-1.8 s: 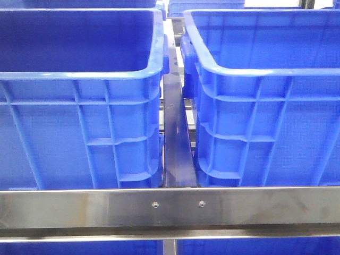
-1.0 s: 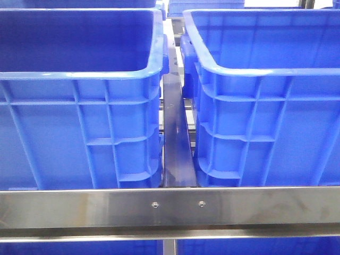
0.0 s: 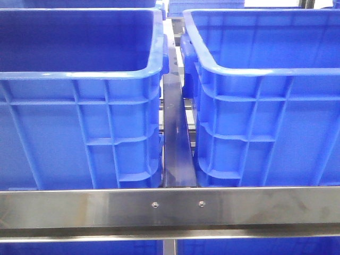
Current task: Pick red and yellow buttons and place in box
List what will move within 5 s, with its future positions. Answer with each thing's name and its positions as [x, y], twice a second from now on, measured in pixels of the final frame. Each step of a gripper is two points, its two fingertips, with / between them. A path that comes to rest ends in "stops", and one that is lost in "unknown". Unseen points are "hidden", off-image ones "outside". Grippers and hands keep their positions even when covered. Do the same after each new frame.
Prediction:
left gripper: outside outside outside outside [33, 80]/[75, 78] [31, 99]/[69, 97] [37, 106]/[66, 104] [34, 93]/[58, 93] outside outside outside

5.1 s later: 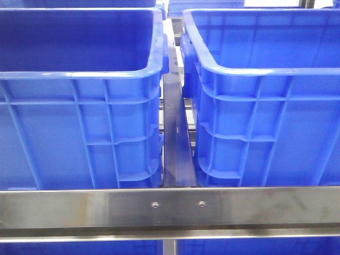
red push button: hidden hidden hidden hidden hidden hidden hidden hidden hidden [301, 11] [302, 51]
right gripper: outside outside outside outside outside outside outside outside outside [302, 0]/[311, 16] [300, 38]/[310, 57]

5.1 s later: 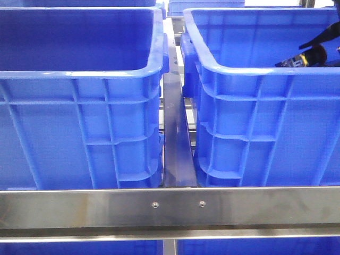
red push button: [302, 61] [281, 69] [278, 74] hidden hidden hidden hidden hidden hidden hidden hidden
right gripper: [299, 48]/[309, 67] [279, 58]/[287, 78] [277, 55]/[289, 86] [292, 49]/[305, 86] [311, 44]/[325, 83] [312, 0]/[328, 14] outside outside outside outside outside

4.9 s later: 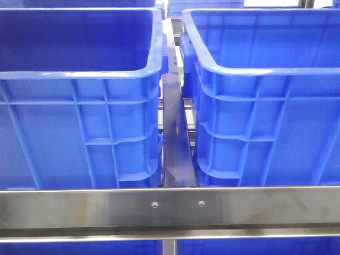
left gripper: outside outside outside [0, 97]/[12, 95] [0, 109]/[4, 108] outside outside outside outside outside outside

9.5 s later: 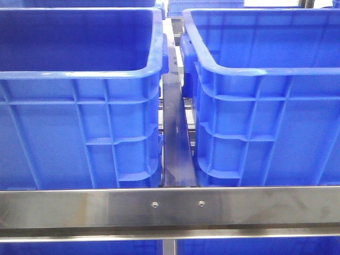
right gripper: outside outside outside [286, 60]/[295, 79] [288, 58]/[297, 77] [291, 55]/[303, 83] [305, 52]/[322, 87] [303, 24]/[325, 55] outside outside outside

